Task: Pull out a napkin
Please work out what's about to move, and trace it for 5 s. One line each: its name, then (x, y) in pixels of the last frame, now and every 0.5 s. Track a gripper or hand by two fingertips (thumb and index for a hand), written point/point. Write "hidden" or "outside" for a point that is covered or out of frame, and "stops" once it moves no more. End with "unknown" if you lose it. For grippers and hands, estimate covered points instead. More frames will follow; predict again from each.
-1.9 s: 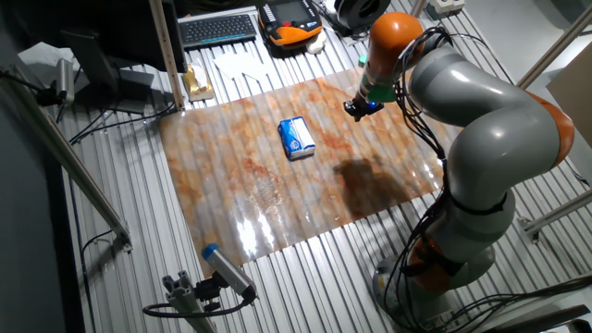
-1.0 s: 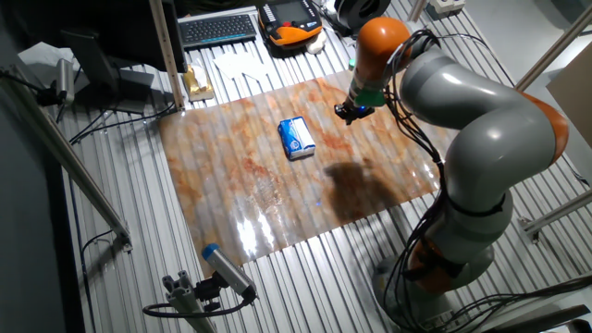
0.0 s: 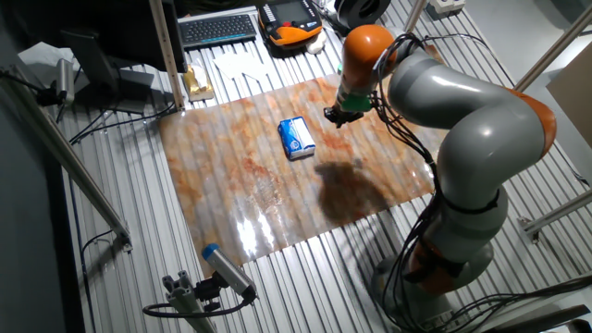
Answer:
gripper: (337, 125)/(337, 125) (329, 128)/(329, 128) (323, 129)/(323, 129) (319, 130)/(319, 130) (317, 130)/(317, 130) (316, 131)/(316, 131) (315, 132)/(315, 132) (314, 134)/(314, 134) stops

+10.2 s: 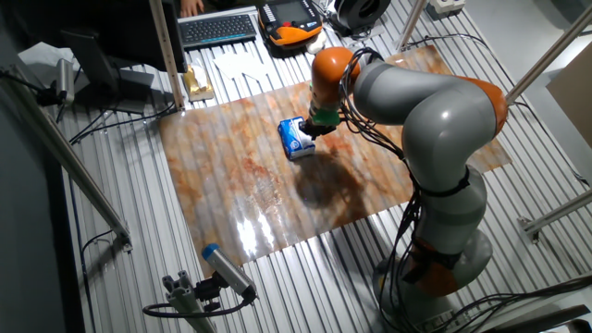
gripper: (312, 138)/(312, 138) (311, 138)/(311, 138) (310, 137)/(310, 137) (307, 137)/(312, 137) (302, 136)/(316, 138) stops

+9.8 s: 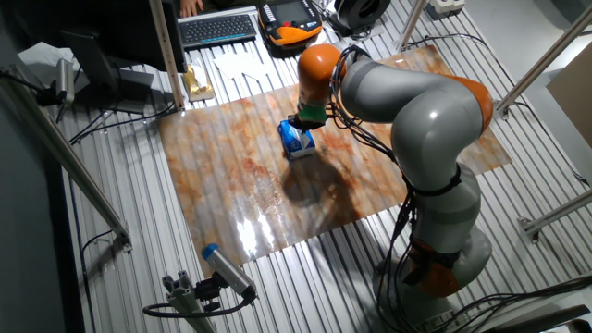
white napkin: (302, 135) (301, 134) (301, 134) (301, 134) (301, 132) (302, 130) (305, 125) (312, 120) (323, 117) (329, 116) (334, 116)
gripper: (302, 132)/(302, 132) (302, 131)/(302, 131) (302, 130)/(302, 130) (302, 128)/(302, 128) (303, 124)/(303, 124) (304, 120)/(304, 120) (307, 112)/(307, 112) (314, 105)/(314, 105) (323, 104)/(323, 104) (331, 101)/(331, 101) (336, 102)/(336, 102)

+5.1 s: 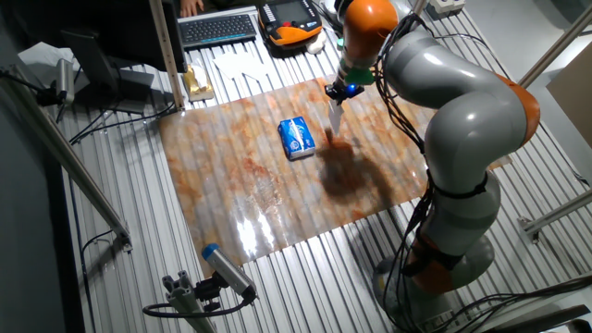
white napkin: (335, 117) (336, 118) (340, 121) (339, 120) (338, 119) (336, 119) (334, 118) (330, 121) (326, 131) stops
human hand: (203, 10)/(195, 15) (203, 10)/(195, 15) (203, 10)/(195, 15) (203, 10)/(195, 15) (203, 10)/(195, 15) (201, 9)/(194, 14) (196, 6)/(191, 13) outside (246, 4)/(239, 8) (223, 3)/(218, 7) (216, 3)/(212, 7)
gripper: (337, 103)/(337, 103) (340, 104)/(340, 104) (344, 106)/(344, 106) (342, 106)/(343, 106) (339, 106)/(350, 106) stops

